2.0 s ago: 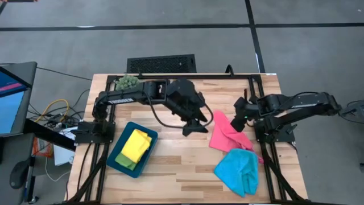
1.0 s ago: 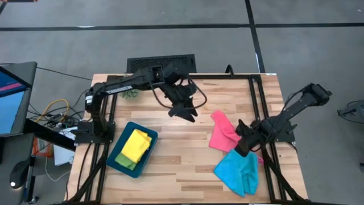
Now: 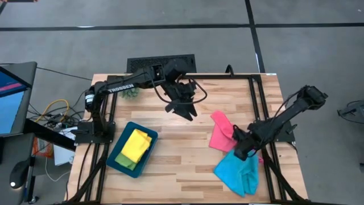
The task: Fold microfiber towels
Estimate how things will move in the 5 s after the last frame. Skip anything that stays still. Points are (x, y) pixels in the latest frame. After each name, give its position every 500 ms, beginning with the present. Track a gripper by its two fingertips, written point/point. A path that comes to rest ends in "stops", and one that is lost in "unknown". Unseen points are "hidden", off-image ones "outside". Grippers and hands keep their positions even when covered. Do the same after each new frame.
pink microfiber towel: (229, 137) (229, 137) (229, 137) (229, 136) (229, 136) (228, 135) (227, 135) (226, 135) (219, 130) (203, 113) (199, 115)
robot's left gripper: (196, 116)/(192, 120) (200, 107)/(196, 113) (202, 104)/(200, 112) (207, 105)/(206, 114) (209, 110)/(208, 120) (214, 117)/(212, 128) (218, 116)/(216, 126) (212, 118)/(212, 119) (198, 107)/(198, 107) (186, 84)/(186, 84) (184, 93)/(184, 93)
robot's right gripper: (242, 144)/(242, 143) (239, 139)/(239, 139) (237, 136)/(238, 136) (237, 136)/(238, 136) (236, 136)/(237, 135) (235, 136)/(235, 136) (233, 137)/(233, 137) (233, 137)/(233, 137) (230, 129)/(230, 128) (222, 111)/(223, 110) (218, 116)/(220, 112)

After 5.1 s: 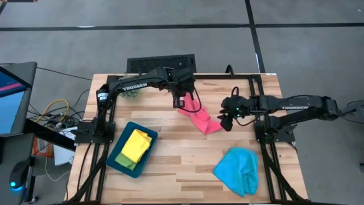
pink microfiber towel: (198, 116) (198, 116) (198, 116) (198, 116) (199, 116) (199, 116) (199, 115) (200, 113) (203, 97) (200, 68) (195, 76)
robot's left gripper: (184, 93)/(184, 93) (184, 93)/(184, 93) (185, 94)/(185, 94) (185, 93)/(185, 93) (185, 94)/(185, 94) (185, 94)/(185, 94) (185, 94)/(185, 94) (185, 95)/(185, 95) (182, 84)/(182, 84) (173, 53)/(173, 53) (171, 76)/(171, 76)
robot's right gripper: (218, 117)/(220, 112) (208, 123)/(209, 116) (207, 124)/(208, 118) (206, 122)/(207, 116) (206, 125)/(206, 119) (206, 122)/(207, 117) (208, 121)/(209, 118) (206, 114)/(206, 114) (223, 81)/(223, 81) (225, 50)/(225, 50) (216, 78)/(216, 78)

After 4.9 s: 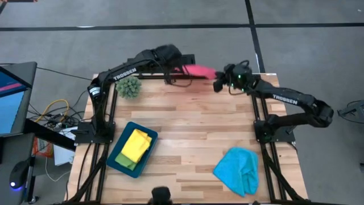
pink microfiber towel: (196, 72) (194, 91) (195, 100) stops
robot's left gripper: (172, 65)/(172, 65) (170, 110)/(170, 110) (172, 109)/(172, 109) (172, 96)/(172, 96) (176, 93)/(176, 93) (177, 100)/(177, 100) (172, 105)/(172, 105) (174, 117)/(174, 117) (175, 112)/(175, 112) (177, 106)/(177, 106) (176, 102)/(176, 102)
robot's right gripper: (216, 72)/(216, 72) (218, 104)/(218, 104) (221, 103)/(221, 103) (218, 94)/(218, 94) (219, 92)/(220, 92) (222, 98)/(222, 98) (220, 99)/(220, 99) (220, 101)/(220, 101) (221, 99)/(221, 99) stops

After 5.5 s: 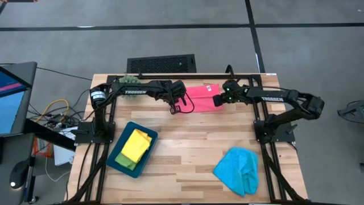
robot's left gripper: (176, 100)/(176, 100) (175, 97)/(175, 97) (175, 96)/(175, 96) (176, 94)/(176, 94) (178, 95)/(178, 95) (178, 94)/(178, 94) (175, 89)/(178, 93) (179, 87)/(182, 91) (185, 95)/(187, 99) (189, 96)/(191, 100) (193, 91)/(196, 95)
robot's right gripper: (219, 97)/(220, 97) (218, 91)/(218, 91) (214, 91)/(214, 91) (217, 90)/(217, 90) (218, 90)/(218, 90) (217, 90)/(219, 89) (218, 88)/(222, 87) (215, 78)/(221, 77) (221, 86)/(227, 85) (220, 85)/(226, 84) (218, 97)/(224, 96)

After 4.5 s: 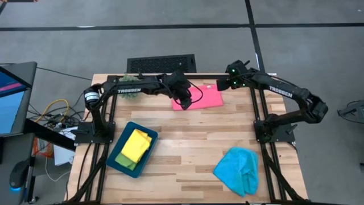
pink microfiber towel: (197, 97) (197, 97) (197, 97) (197, 97) (194, 98) (192, 98) (190, 98) stops
robot's left gripper: (189, 96)/(191, 100) (193, 91)/(196, 95) (190, 94)/(193, 98) (184, 101)/(187, 104) (184, 100)/(187, 104) (184, 100)/(187, 104) (183, 101)/(186, 105) (183, 101)/(186, 105) (181, 100)/(185, 104) (181, 101)/(184, 105) (174, 105)/(177, 108)
robot's right gripper: (220, 85)/(226, 84) (218, 97)/(224, 96) (218, 101)/(223, 101) (219, 102)/(221, 101) (212, 97)/(213, 97) (201, 100)/(201, 100) (195, 101)/(197, 100) (192, 98)/(197, 95) (196, 102)/(201, 99) (194, 105)/(198, 103) (193, 102)/(197, 100)

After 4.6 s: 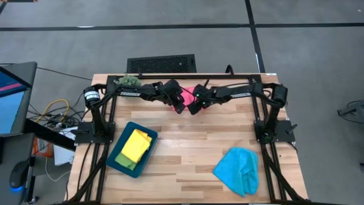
robot's left gripper: (180, 101)/(183, 105) (171, 106)/(175, 108) (171, 105)/(175, 105) (174, 105)/(177, 105) (176, 104)/(176, 104) (176, 104)/(176, 104) (177, 105)/(178, 105) (178, 106)/(178, 106) (180, 104)/(181, 104) (188, 98)/(188, 98) (186, 102)/(187, 102)
robot's right gripper: (194, 107)/(198, 105) (193, 99)/(197, 97) (198, 95)/(202, 93) (200, 96)/(204, 94) (200, 104)/(202, 102) (195, 108)/(197, 106) (194, 108)/(196, 106) (193, 102)/(195, 101) (202, 98)/(204, 97) (203, 100)/(205, 98) (197, 106)/(200, 105)

